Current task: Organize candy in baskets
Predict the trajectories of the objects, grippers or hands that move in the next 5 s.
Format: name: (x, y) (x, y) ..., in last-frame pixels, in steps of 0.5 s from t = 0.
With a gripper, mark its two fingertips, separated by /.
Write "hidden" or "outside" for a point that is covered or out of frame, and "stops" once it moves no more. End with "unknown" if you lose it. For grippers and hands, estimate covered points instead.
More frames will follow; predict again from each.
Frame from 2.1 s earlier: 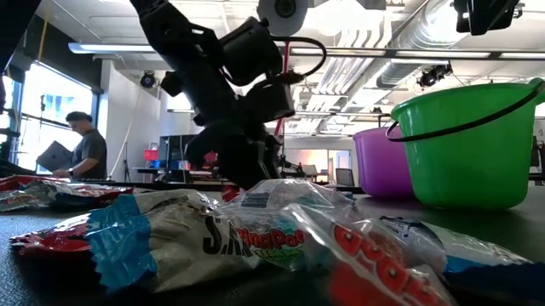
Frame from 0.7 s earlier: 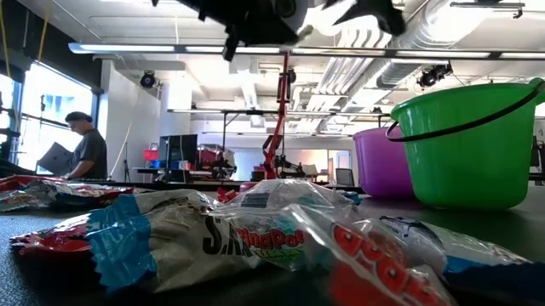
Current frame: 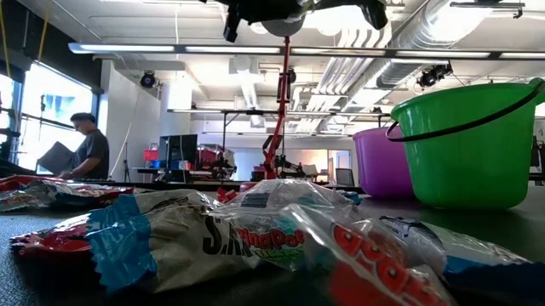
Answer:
small clear-wrapped candy: (295, 17) (295, 13) (294, 13) (297, 12) (316, 26) (344, 51) (373, 76) hidden hidden hidden hidden
left gripper: (300, 14)/(297, 10) (299, 9)/(296, 7) (299, 9)/(295, 7) (293, 13)/(293, 5) outside outside outside outside (189, 19)/(175, 20) (197, 27)/(183, 29) (211, 62)/(218, 53)
right gripper: (310, 10)/(305, 3) (310, 10)/(301, 2) (303, 8)/(300, 4) (300, 8)/(299, 4) (315, 23)/(316, 20) (341, 49)/(344, 46) (367, 75)/(372, 73) (383, 90)/(389, 90) (392, 97)/(398, 101) (394, 98)/(401, 102) (392, 94)/(412, 96)

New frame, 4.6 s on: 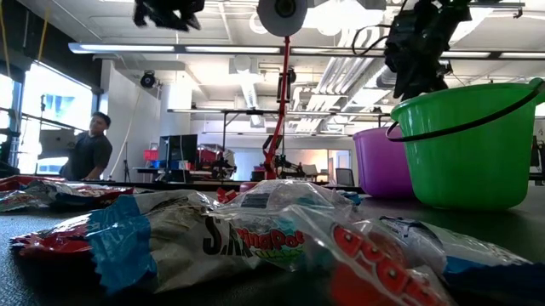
teal wrapped candy: hidden hidden hidden hidden hidden hidden hidden hidden hidden (319, 148) (295, 100)
left gripper: (199, 29)/(186, 31) (214, 71)/(227, 59) (235, 114)/(254, 100) (269, 146)/(274, 140) (294, 163)/(301, 158) (293, 182)/(303, 179) (279, 192)/(299, 188) (282, 193)/(297, 189) (298, 181)/(304, 178) (317, 150)/(321, 146) (293, 101)/(297, 97)
right gripper: (394, 98)/(401, 102) (391, 93)/(414, 95) (408, 87)/(433, 87) (431, 82)/(441, 83) (422, 86)/(431, 84) (421, 86)/(429, 85) (422, 86)/(429, 84) (411, 78)/(418, 78) (395, 80)/(402, 78) (365, 76)/(368, 73) (335, 54)/(327, 44)

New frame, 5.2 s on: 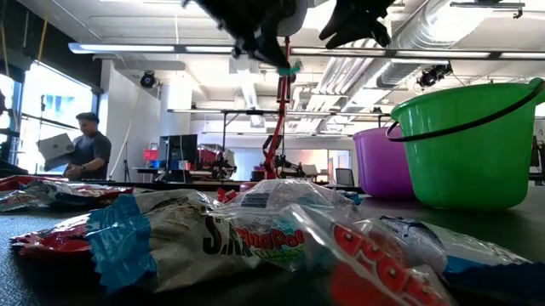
teal wrapped candy: (289, 69) (290, 36) (295, 21) (295, 16) (296, 12) (296, 9) (294, 10) (296, 3) (296, 1) (295, 1) (309, 17)
left gripper: (286, 70)/(290, 66) (287, 36)/(291, 32) (295, 18)/(299, 14) (295, 13)/(299, 10) (295, 8)/(299, 5) (295, 6)/(300, 3) (292, 8)/(297, 4) outside outside outside outside
right gripper: (326, 48)/(319, 37) (307, 18)/(305, 6) (307, 16)/(308, 4) (313, 19)/(309, 7) (316, 19)/(310, 6) (313, 12)/(311, 2) (312, 10)/(309, 0) (310, 8)/(307, 0) outside outside outside

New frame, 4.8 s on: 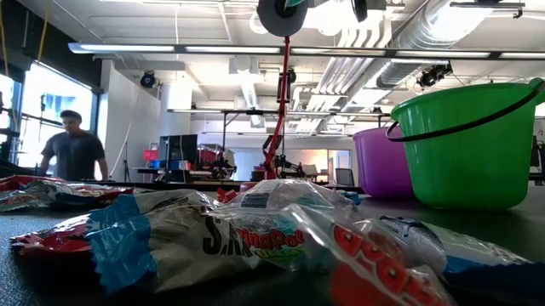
teal wrapped candy: (294, 2) (332, 39) (371, 77) (394, 99) hidden hidden hidden hidden hidden hidden hidden
left gripper: outside outside outside outside (216, 88)/(225, 84) (134, 171)/(147, 169) (74, 162)/(86, 162) (28, 170)/(37, 169) (0, 185)/(9, 181) (0, 194)/(10, 189) (6, 191)/(15, 187)
right gripper: outside outside outside (384, 90)/(391, 91) (381, 71)/(383, 67) (409, 39)/(397, 30) (432, 22)/(435, 23) (427, 13)/(438, 18) (420, 10)/(432, 15) (417, 12)/(426, 14) (415, 11)/(425, 14)

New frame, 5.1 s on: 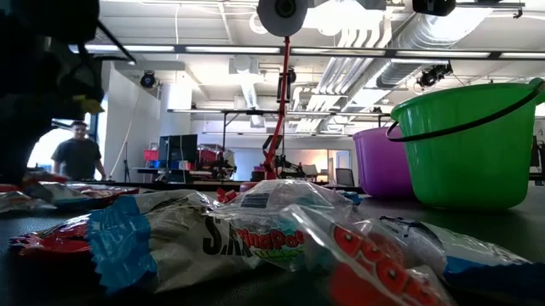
red candy packet: (32, 180) (140, 90) (205, 36) hidden hidden hidden hidden hidden hidden hidden hidden
left gripper: (10, 188)/(20, 183) (124, 95)/(132, 89) (192, 39)/(198, 32) outside outside outside outside outside outside outside (215, 5)/(220, 2)

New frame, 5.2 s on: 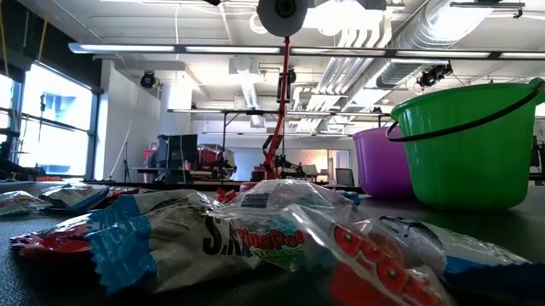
red and white candy packet: (89, 190) (89, 190) (89, 190) (89, 190) (89, 190) (89, 190) (111, 165) (166, 103) (220, 41) (253, 4) hidden
left gripper: (215, 5)/(220, 2) (207, 13)/(215, 3) (170, 36)/(178, 28) (135, 64)/(143, 58) (109, 114)/(120, 110) (84, 164)/(96, 161) (92, 168)/(104, 166) (152, 105)/(161, 102) (211, 41)/(218, 38) (247, 3)/(252, 0) outside

